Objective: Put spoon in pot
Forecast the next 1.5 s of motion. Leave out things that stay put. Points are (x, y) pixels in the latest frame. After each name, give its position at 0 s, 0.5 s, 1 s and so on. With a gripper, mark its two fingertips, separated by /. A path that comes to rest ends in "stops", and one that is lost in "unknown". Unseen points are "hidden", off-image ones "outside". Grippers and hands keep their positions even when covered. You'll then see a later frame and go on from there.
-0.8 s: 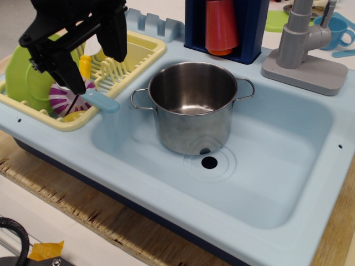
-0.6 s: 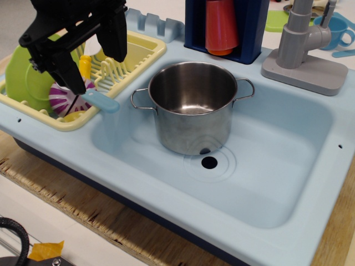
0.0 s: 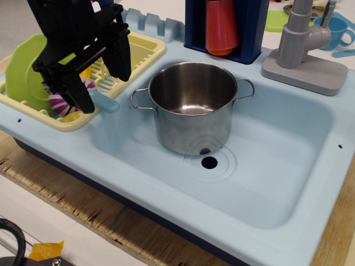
white spoon with blue handle: (88, 95) (87, 95) (85, 91) (93, 75)
black gripper: (89, 110)/(125, 79) (91, 114)/(121, 88) (101, 108)/(114, 95) (109, 92)/(123, 79)

